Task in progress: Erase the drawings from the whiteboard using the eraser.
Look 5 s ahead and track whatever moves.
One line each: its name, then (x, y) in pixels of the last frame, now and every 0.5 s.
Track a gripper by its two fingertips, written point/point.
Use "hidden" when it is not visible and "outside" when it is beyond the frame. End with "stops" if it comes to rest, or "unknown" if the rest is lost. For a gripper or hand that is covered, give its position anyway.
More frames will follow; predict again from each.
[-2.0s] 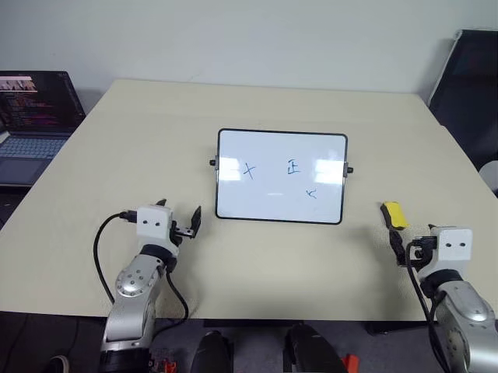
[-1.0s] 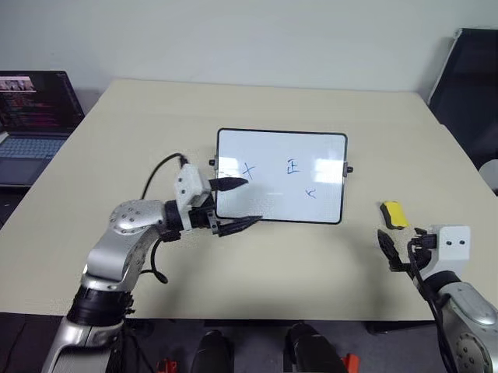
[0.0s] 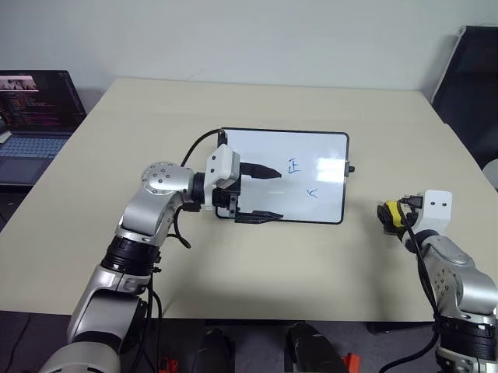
yellow and black eraser: (394, 215) (398, 214) (395, 216) (361, 205) (327, 193) (321, 197) (323, 200) (325, 200) (331, 194) (331, 215) (328, 194)
left gripper: (282, 175)/(284, 216) (275, 180)/(276, 221) (263, 199)/(268, 235) (258, 197)/(265, 233) (252, 195)/(262, 230) (252, 195)/(262, 230) (252, 196)/(262, 230) (252, 196)/(262, 230) (251, 198)/(261, 232) (246, 204)/(256, 237) (218, 190)/(239, 214)
right gripper: (378, 205)/(414, 204) (385, 205)/(404, 204) (381, 207)/(401, 204) (346, 198)/(364, 192) (311, 190)/(326, 180) (305, 194)/(320, 184) (309, 198)/(323, 187) (311, 199)/(324, 188) (317, 193)/(331, 181) (317, 214)/(329, 202) (309, 189)/(324, 181)

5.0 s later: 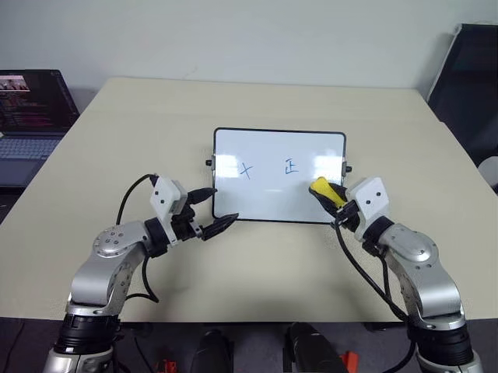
yellow and black eraser: (328, 194) (319, 191) (311, 185) (298, 166) (300, 173) (306, 167) (303, 177) (304, 177) (303, 180) (303, 180) (294, 198)
left gripper: (218, 190)/(239, 214) (222, 187)/(242, 214) (225, 188)/(244, 217) (231, 188)/(247, 220) (236, 187)/(251, 219) (240, 185)/(256, 217) (242, 184)/(259, 216) (243, 185)/(259, 217) (243, 187)/(258, 219) (224, 190)/(243, 218) (187, 190)/(213, 210)
right gripper: (309, 189)/(324, 181) (300, 187)/(315, 178) (292, 183)/(306, 173) (282, 164)/(297, 154) (284, 171)/(297, 159) (291, 166)/(303, 154) (288, 178)/(299, 164) (288, 179)/(299, 164) (287, 182)/(297, 167) (285, 181)/(297, 167) (275, 197)/(289, 187)

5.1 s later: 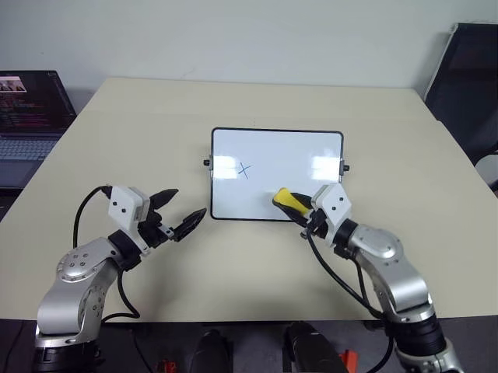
yellow and black eraser: (292, 203) (285, 203) (277, 190) (266, 172) (257, 166) (263, 162) (267, 156) (267, 172) (281, 188) (329, 199) (377, 211)
left gripper: (179, 190)/(206, 208) (189, 172)/(219, 192) (191, 177)/(219, 198) (192, 184)/(218, 206) (192, 189)/(216, 211) (193, 194)/(215, 216) (196, 193)/(219, 216) (201, 189)/(224, 213) (216, 190)/(237, 216) (267, 191)/(277, 223) (317, 191)/(318, 229)
right gripper: (272, 201)/(287, 192) (265, 200)/(280, 191) (259, 188)/(273, 178) (249, 172)/(261, 160) (241, 168)/(252, 154) (248, 164)/(259, 150) (252, 157)/(262, 143) (252, 175)/(261, 160) (266, 190)/(275, 176) (314, 197)/(328, 188) (363, 204)/(381, 199)

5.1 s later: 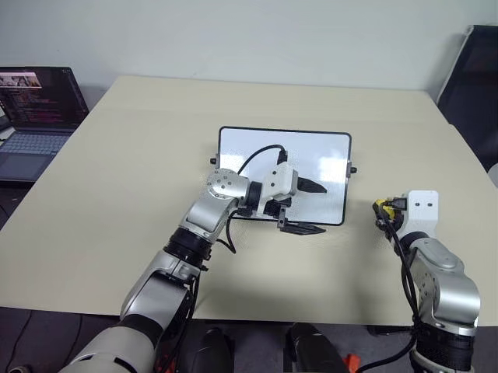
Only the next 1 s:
left gripper: (327, 191)/(326, 231) (325, 195)/(326, 233) (236, 184)/(260, 201)
right gripper: (373, 205)/(391, 201) (376, 202)/(405, 199) (377, 214)/(415, 214)

